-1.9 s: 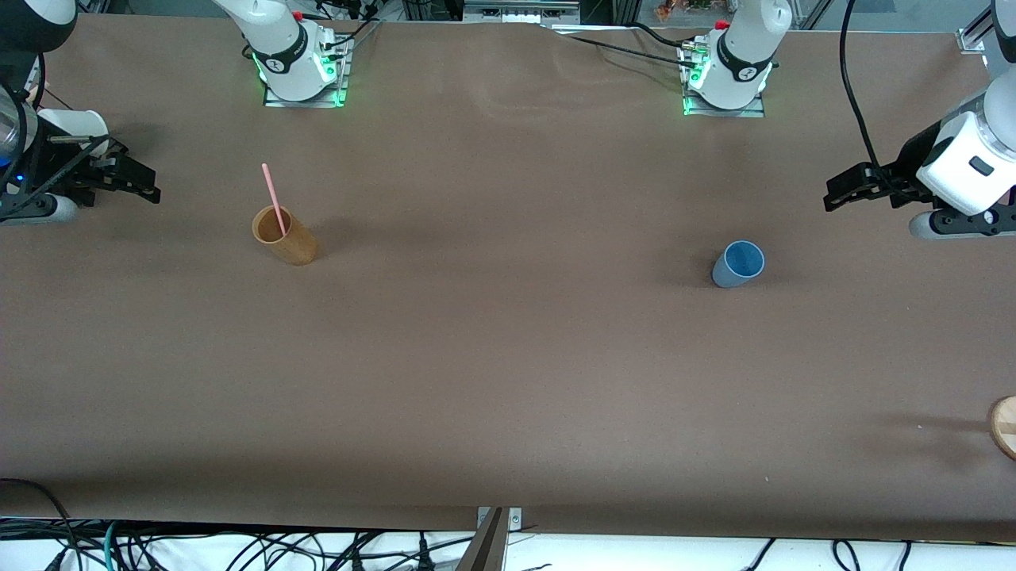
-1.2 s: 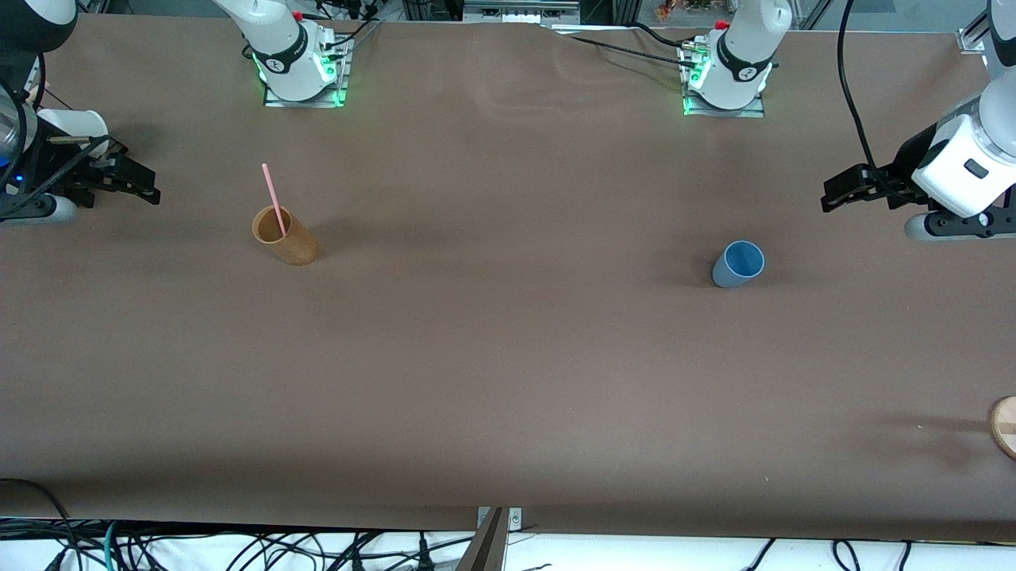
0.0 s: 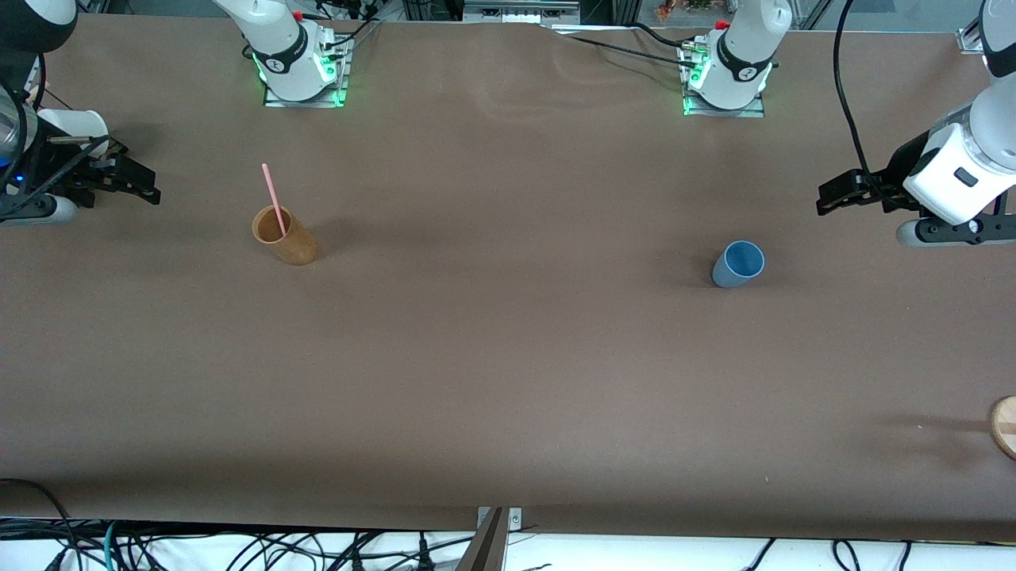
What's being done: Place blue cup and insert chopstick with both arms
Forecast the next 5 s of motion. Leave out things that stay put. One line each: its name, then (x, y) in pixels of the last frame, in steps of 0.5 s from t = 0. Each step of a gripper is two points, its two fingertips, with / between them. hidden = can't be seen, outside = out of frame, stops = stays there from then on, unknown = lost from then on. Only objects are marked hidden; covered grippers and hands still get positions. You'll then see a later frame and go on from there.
robot's left gripper: (821, 208)/(881, 206) (820, 211)/(880, 209) (817, 213)/(876, 211) (807, 211)/(867, 211) (792, 212)/(850, 212) (771, 241)/(822, 246) (762, 255)/(809, 260) (754, 268)/(799, 272) (747, 264)/(790, 269) (743, 262)/(775, 265) (756, 265)/(758, 265)

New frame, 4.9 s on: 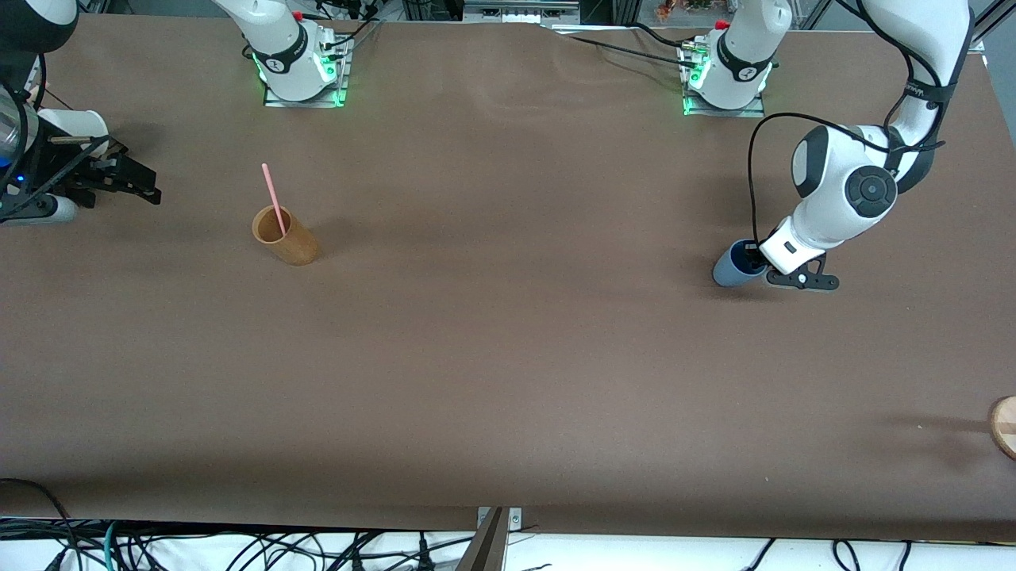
blue cup: (738, 263) (741, 268) (629, 260) (529, 253) (501, 252) (473, 250) (460, 249) stops
robot's left gripper: (752, 264)/(761, 265) (759, 270)/(761, 270) (659, 263)/(663, 263) (535, 244)/(538, 243) (485, 239)/(488, 239) (476, 246)/(480, 246) (456, 251)/(488, 246) (472, 260)/(522, 256) (590, 276)/(647, 271) (773, 263)/(833, 264) (846, 226)/(903, 223)
robot's right gripper: (96, 202)/(156, 199) (96, 202)/(156, 199) (97, 202)/(157, 199) (97, 202)/(157, 199) (97, 202)/(157, 199) (97, 202)/(157, 199) (98, 202)/(158, 199) (140, 196)/(195, 195) (218, 207)/(266, 210) (243, 199)/(281, 201) (259, 195)/(280, 196)

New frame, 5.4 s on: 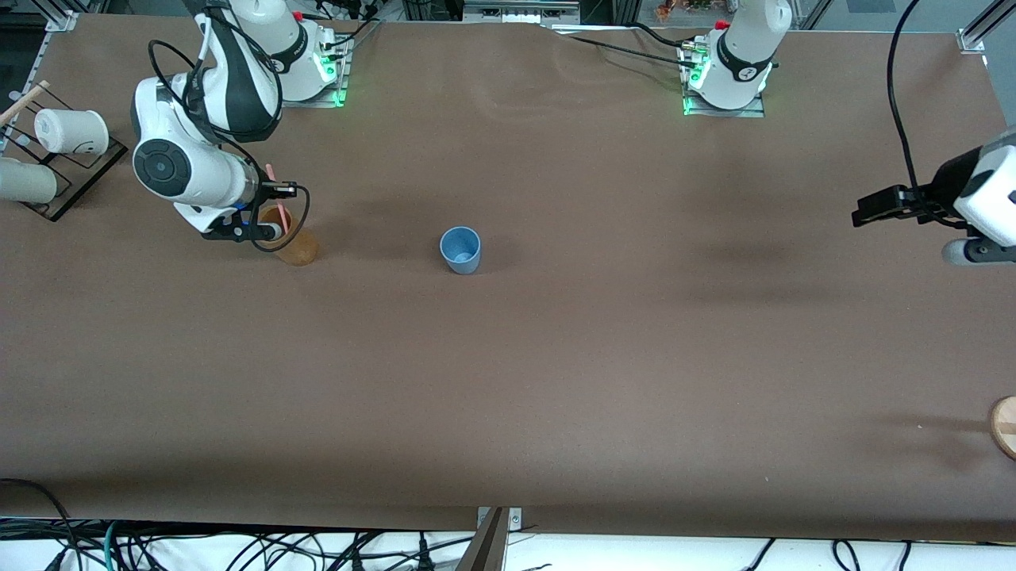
pink chopstick: (279, 206) (269, 200) (310, 176) (378, 182) (452, 205) (452, 222) stops
robot's left gripper: (856, 220)/(915, 217) (845, 217)/(905, 216) (838, 218)/(898, 218) stops
robot's right gripper: (275, 193)/(282, 193) (265, 185)/(270, 185) (274, 154)/(279, 154) (402, 157)/(407, 158) (448, 183)/(452, 183) (442, 194)/(451, 194) (396, 212)/(442, 215) (284, 239)/(342, 242) (190, 223)/(252, 222) (149, 213)/(208, 212) (134, 200)/(193, 200)

